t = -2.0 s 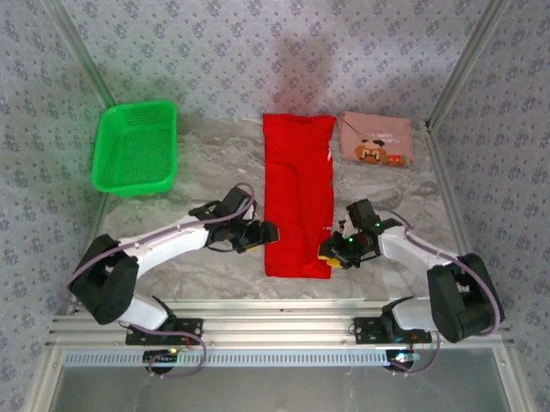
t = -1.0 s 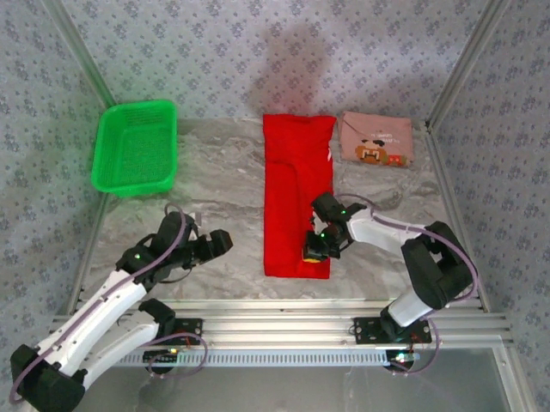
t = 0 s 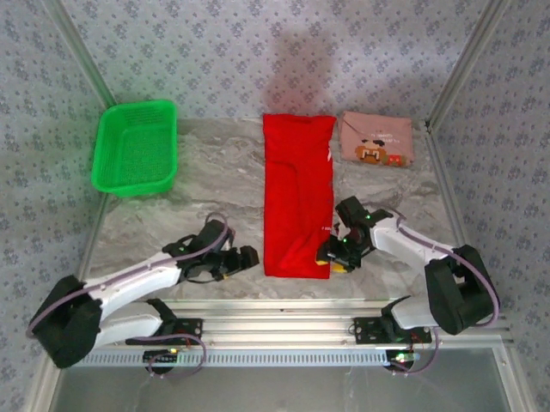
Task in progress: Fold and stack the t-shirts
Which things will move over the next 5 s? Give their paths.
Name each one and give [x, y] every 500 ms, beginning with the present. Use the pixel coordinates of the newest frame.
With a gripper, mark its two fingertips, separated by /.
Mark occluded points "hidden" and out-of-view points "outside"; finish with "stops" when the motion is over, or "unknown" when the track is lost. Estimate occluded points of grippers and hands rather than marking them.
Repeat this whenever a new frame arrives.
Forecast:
robot's left gripper: [236, 270]/[256, 261] [256, 265]/[271, 258] [260, 267]/[272, 262] [260, 267]/[268, 264] [260, 267]/[266, 264] [260, 267]/[265, 265] [260, 267]/[264, 266] [260, 267]/[268, 263] [273, 268]/[283, 263] [267, 270]/[277, 265] [222, 266]/[238, 257]
robot's right gripper: [319, 263]/[332, 268] [323, 266]/[334, 271] [322, 261]/[331, 266] [322, 252]/[330, 255] [318, 258]/[325, 259] [323, 260]/[323, 260] [328, 262]/[329, 262] [334, 266]/[337, 267] [322, 260]/[334, 263] [287, 258]/[302, 258] [288, 271]/[302, 269]

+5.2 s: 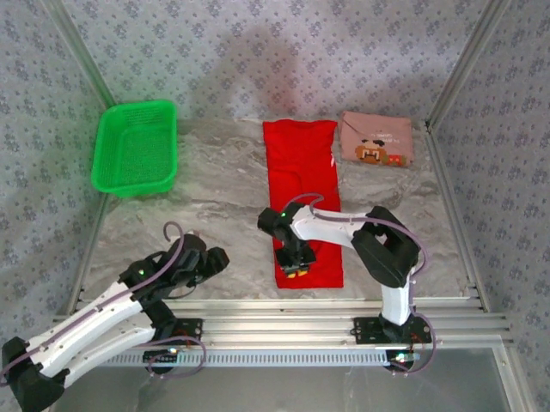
red t-shirt with teddy bear print: [304, 204] [303, 205] [301, 207] [301, 207] [301, 207] [301, 207] [300, 204] [298, 193] [298, 183] [298, 178] [298, 178]
robot's left gripper: [209, 268]/[225, 259] [212, 272]/[229, 263] [226, 272]/[244, 264] [264, 274]/[280, 268] [267, 279]/[281, 274] [268, 279]/[270, 278] [272, 276]/[272, 276] [259, 256]/[259, 256] [259, 197]/[259, 197] [265, 176]/[265, 176] [252, 171]/[264, 162]
robot's right gripper: [294, 275]/[300, 273] [292, 281]/[293, 280] [285, 285]/[299, 280] [329, 286]/[345, 290] [319, 280]/[330, 286] [328, 285]/[329, 285] [323, 284]/[324, 284] [325, 262]/[325, 262] [325, 203]/[326, 204] [329, 184]/[329, 184] [331, 174]/[342, 181]

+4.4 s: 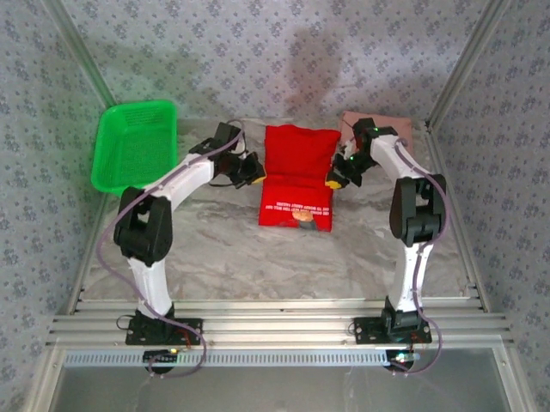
red t-shirt with teddy bear print: [298, 178] [298, 178] [298, 178] [298, 178] [298, 178] [300, 170] [301, 166] stops
robot's left gripper: [263, 177]/[263, 177] [261, 172]/[269, 166] [246, 217]/[258, 208] [255, 221]/[266, 212] [265, 195]/[270, 191] [275, 184]/[279, 181] [271, 154]/[277, 147] [252, 136]/[264, 124] [261, 209]/[275, 197] [265, 213]/[277, 201] [270, 206]/[274, 203]
robot's right gripper: [327, 185]/[328, 185] [328, 177]/[337, 183] [327, 215]/[338, 223] [320, 219]/[330, 227] [319, 200]/[324, 204] [319, 190]/[320, 191] [319, 154]/[322, 159] [325, 136]/[334, 149] [322, 210]/[334, 224] [321, 208]/[331, 221] [325, 213]/[327, 216]

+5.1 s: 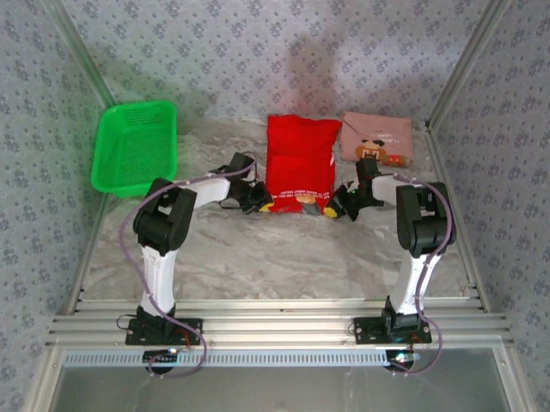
red t-shirt with teddy bear print: [300, 165] [290, 184] [280, 202] [272, 209] [268, 201] [266, 199] [269, 200] [272, 197] [272, 197] [271, 197] [267, 197]
robot's left gripper: [270, 206]/[272, 205] [260, 239]/[260, 239] [242, 266]/[242, 266] [232, 237]/[232, 237] [229, 207]/[229, 207] [234, 184]/[234, 184] [242, 175]/[245, 172] [216, 147]/[226, 134] [226, 182]/[236, 171] [229, 193]/[239, 182] [233, 196]/[242, 187]
robot's right gripper: [325, 211]/[326, 211] [322, 236]/[322, 236] [314, 271]/[315, 271] [304, 234]/[304, 234] [300, 201]/[301, 202] [303, 187]/[303, 188] [306, 184]/[308, 186] [324, 165]/[337, 177] [306, 209]/[322, 220] [291, 193]/[305, 204] [286, 193]/[297, 200]

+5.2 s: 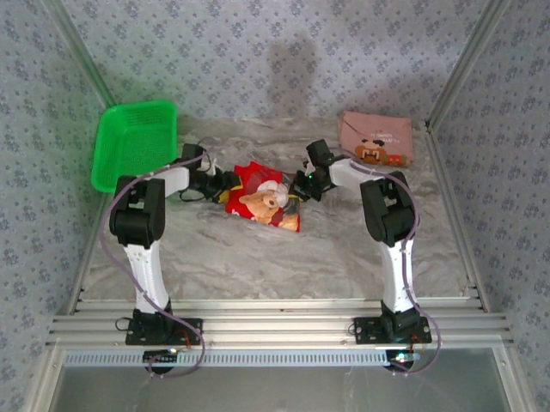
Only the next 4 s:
red t-shirt with teddy bear print: [266, 197] [289, 181] [319, 154] [345, 141] [361, 134] [371, 136] [375, 137] stops
robot's left gripper: [233, 196]/[242, 187] [229, 190]/[239, 179] [210, 157]/[222, 147] [199, 189]/[214, 179] [197, 202]/[211, 192] [194, 207]/[209, 198] [185, 211]/[202, 201] [148, 188]/[172, 169] [146, 204]/[173, 190]
robot's right gripper: [291, 196]/[292, 197] [308, 170]/[310, 171] [331, 142]/[333, 142] [357, 128]/[359, 128] [375, 120]/[377, 120] [393, 121]/[397, 122] [407, 123]/[430, 129] [316, 165]/[344, 170] [330, 202]/[362, 202]

